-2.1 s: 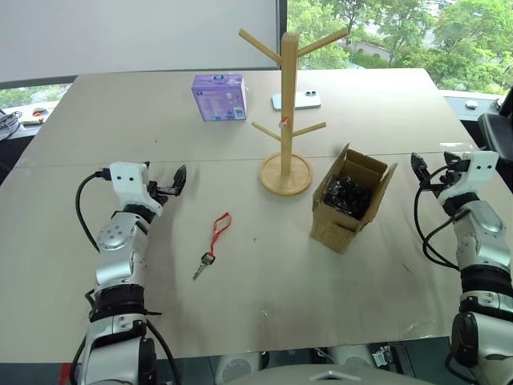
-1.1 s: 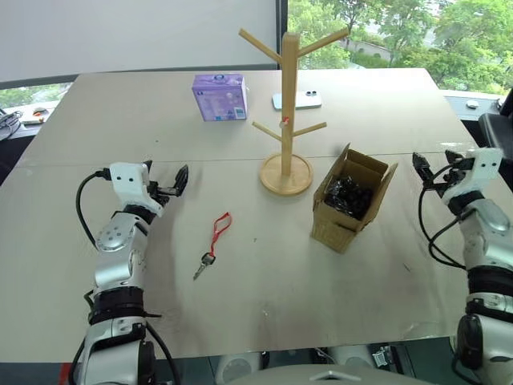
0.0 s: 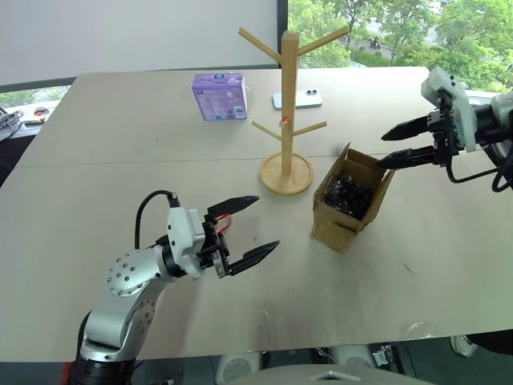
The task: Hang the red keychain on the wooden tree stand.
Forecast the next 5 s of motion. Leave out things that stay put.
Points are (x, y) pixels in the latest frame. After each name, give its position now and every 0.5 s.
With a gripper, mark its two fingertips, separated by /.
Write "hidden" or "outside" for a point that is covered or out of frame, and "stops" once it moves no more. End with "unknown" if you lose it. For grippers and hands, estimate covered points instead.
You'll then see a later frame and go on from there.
open cardboard box: (350, 200) (350, 200) (350, 199) (362, 186) (375, 133) (381, 111) (386, 106) (387, 101) stops
left gripper: (259, 197)/(280, 241) (262, 198)/(281, 242) (261, 193)/(282, 235) (260, 191)/(283, 231) (263, 190)/(287, 229) (260, 191)/(285, 229) (259, 193)/(285, 230) (256, 192)/(284, 226) (246, 188)/(278, 214) (169, 172)/(209, 181) (126, 186)/(165, 193)
right gripper: (376, 164)/(382, 138) (365, 177)/(370, 152) (359, 176)/(366, 160) (366, 156)/(372, 150) (392, 115)/(398, 111) (398, 105)/(404, 101) (402, 106)/(408, 103) (403, 94)/(420, 91) (410, 70)/(436, 69) (382, 149)/(410, 136) (375, 164)/(401, 148)

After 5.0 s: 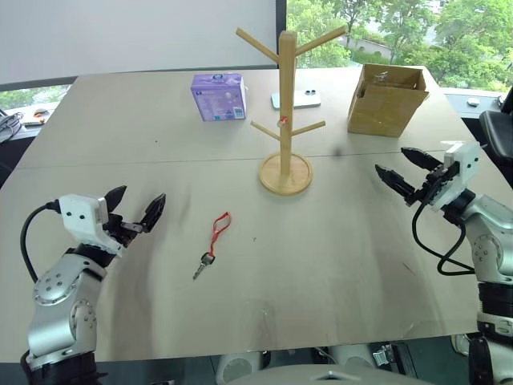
key with red loop: (212, 245) (212, 245) (214, 244) (215, 243) (216, 242) (216, 242) (216, 242) (216, 241) (230, 219) (270, 155) (283, 137)
left gripper: (126, 186)/(165, 193) (147, 190)/(182, 203) (160, 202)/(195, 212) (158, 207)/(198, 204) (177, 216)/(217, 219) (193, 224)/(232, 232) (195, 233)/(234, 238) (202, 232)/(232, 236) (227, 216)/(232, 218) (259, 160)/(264, 163) (275, 137)/(279, 139)
right gripper: (375, 164)/(401, 148) (369, 175)/(390, 156) (380, 212)/(390, 182) (398, 259)/(394, 215) (394, 268)/(388, 221) (391, 272)/(386, 224) (391, 271)/(385, 223) (390, 268)/(385, 220) (393, 256)/(390, 209) (403, 216)/(404, 170) (403, 200)/(408, 155)

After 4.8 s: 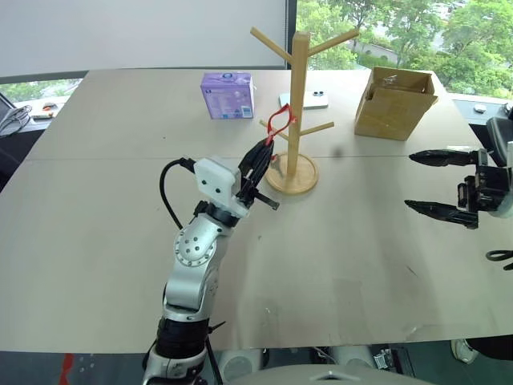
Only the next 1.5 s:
key with red loop: (277, 137) (292, 136) (297, 139) (293, 141)
left gripper: (269, 139)/(273, 141) (284, 134)/(288, 136) (254, 138)/(289, 148) (177, 164)/(215, 160)
right gripper: (404, 201)/(409, 156) (401, 198)/(407, 154) (392, 169)/(410, 140) (396, 161)/(430, 158)

